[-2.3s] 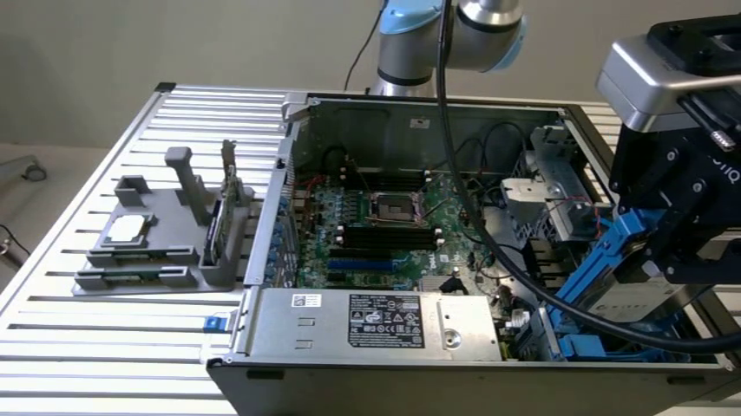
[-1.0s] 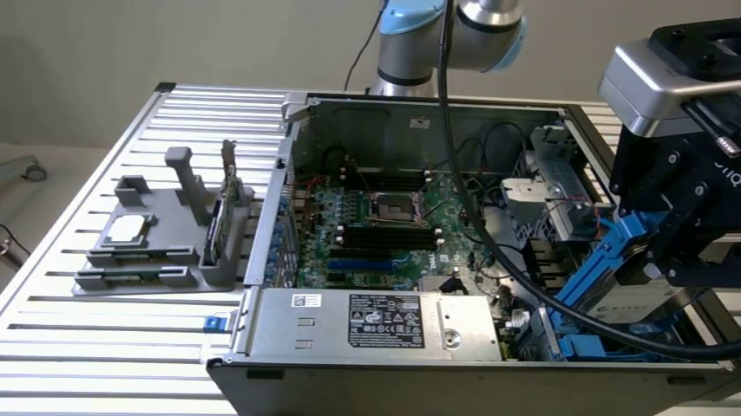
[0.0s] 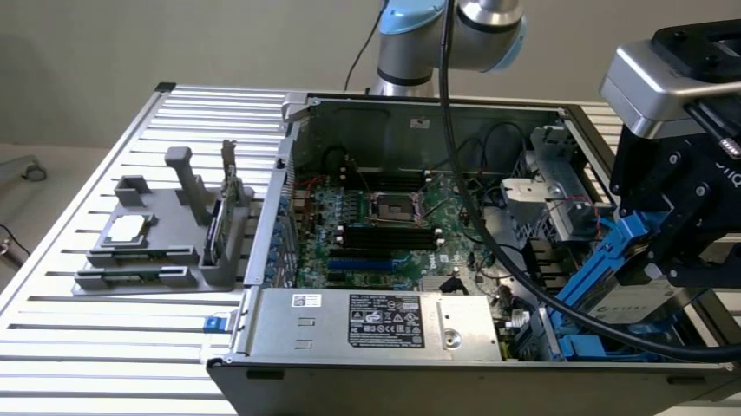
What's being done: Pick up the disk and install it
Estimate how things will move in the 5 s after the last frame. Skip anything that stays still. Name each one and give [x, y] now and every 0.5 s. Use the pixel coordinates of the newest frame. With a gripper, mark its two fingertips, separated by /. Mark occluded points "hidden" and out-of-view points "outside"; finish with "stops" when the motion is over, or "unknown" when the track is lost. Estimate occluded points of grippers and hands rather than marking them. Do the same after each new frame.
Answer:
hard disk in blue caddy: [636, 280] [636, 280] [631, 284] [624, 292] [609, 310] [593, 327] [587, 334] stops
gripper: [609, 260]/[622, 285] [609, 260]/[622, 285] [609, 260]/[622, 285] [608, 258]/[623, 286] [604, 248]/[630, 295] [604, 248]/[629, 295] [603, 252]/[628, 299] [610, 263]/[629, 298] [616, 281]/[621, 290] [615, 290]/[616, 291] [612, 295]/[613, 296]

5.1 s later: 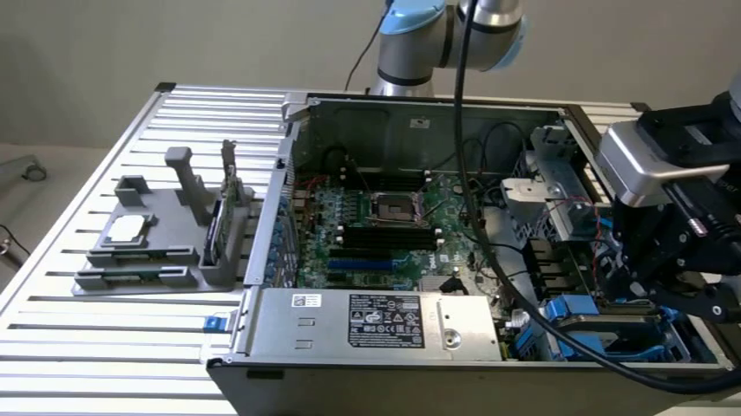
gripper: [612, 297]/[612, 297] [611, 301]/[611, 302] [611, 306]/[611, 307] [611, 311]/[611, 311] [607, 315]/[607, 315] [606, 316]/[606, 316] [604, 318]/[604, 318] [604, 318]/[604, 319] [604, 319]/[604, 320] [603, 319]/[603, 320] [607, 314]/[607, 315]

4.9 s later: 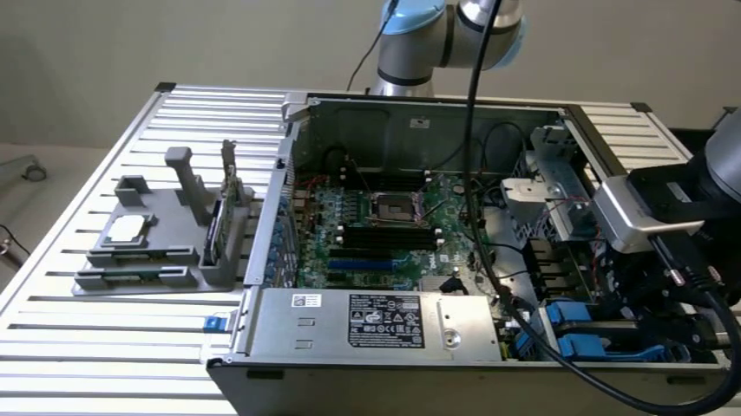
gripper: [606, 316]/[606, 316] [614, 307]/[614, 308] [627, 295]/[627, 296] [641, 282]/[641, 283] stops

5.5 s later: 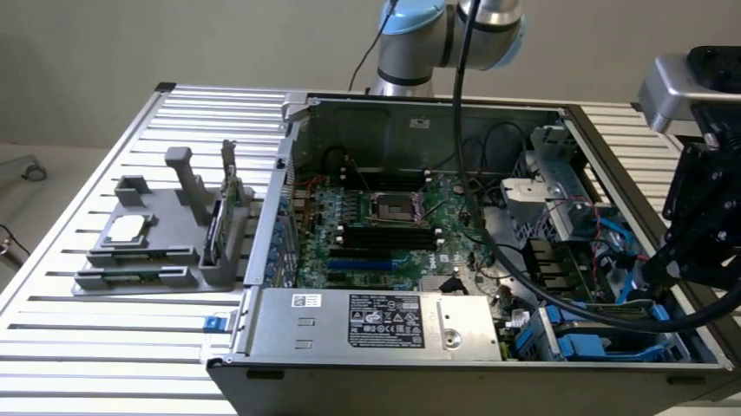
gripper: [648, 284]/[648, 284] [649, 285]/[649, 285] [650, 286]/[650, 286] [652, 287]/[651, 287] [653, 288]/[653, 288] [654, 289]/[654, 290] [655, 290]/[655, 291] stops

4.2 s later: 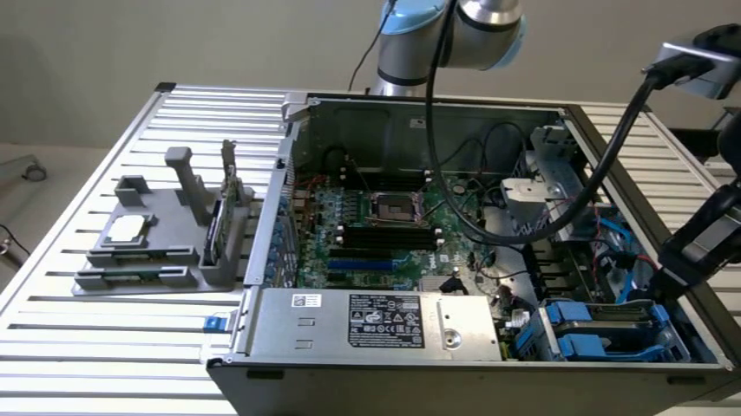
gripper: [657, 293]/[657, 294] [658, 295]/[657, 295] [658, 296]/[658, 296] [658, 297]/[658, 297] [660, 298]/[656, 299] [675, 298]/[642, 301] [682, 300]/[635, 301] [682, 303]/[633, 300] [679, 309]/[629, 302] [672, 314]/[628, 305] [665, 318]/[627, 309]

